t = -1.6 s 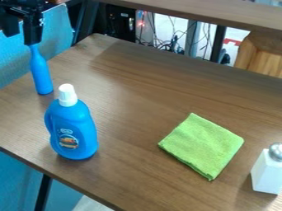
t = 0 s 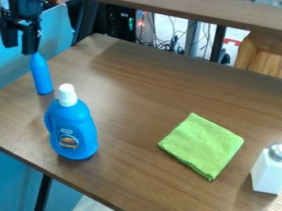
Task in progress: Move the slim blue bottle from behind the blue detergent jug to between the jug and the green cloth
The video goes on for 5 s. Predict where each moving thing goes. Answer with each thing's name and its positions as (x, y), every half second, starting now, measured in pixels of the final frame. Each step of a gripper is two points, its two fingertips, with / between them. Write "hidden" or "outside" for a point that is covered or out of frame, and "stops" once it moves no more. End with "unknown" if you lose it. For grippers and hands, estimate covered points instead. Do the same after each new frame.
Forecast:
slim blue bottle: (40, 70) (40, 70) (40, 70) (43, 67) (55, 50) (116, 72) (137, 85) (133, 94) (136, 99) stops
black robot gripper: (11, 46)/(30, 53) (17, 50)/(32, 56) (23, 54)/(34, 58) (28, 53)/(37, 56) (38, 35)/(47, 37) (102, 55)/(110, 59) (125, 68)/(133, 73) (124, 78)/(131, 83) (128, 82)/(135, 88) (127, 79)/(137, 90) (116, 65)/(132, 80)

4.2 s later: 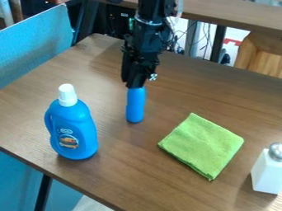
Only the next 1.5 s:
black robot gripper: (127, 81)/(134, 88) (127, 77)/(140, 91) (106, 53)/(123, 68) (72, 38)/(92, 49)

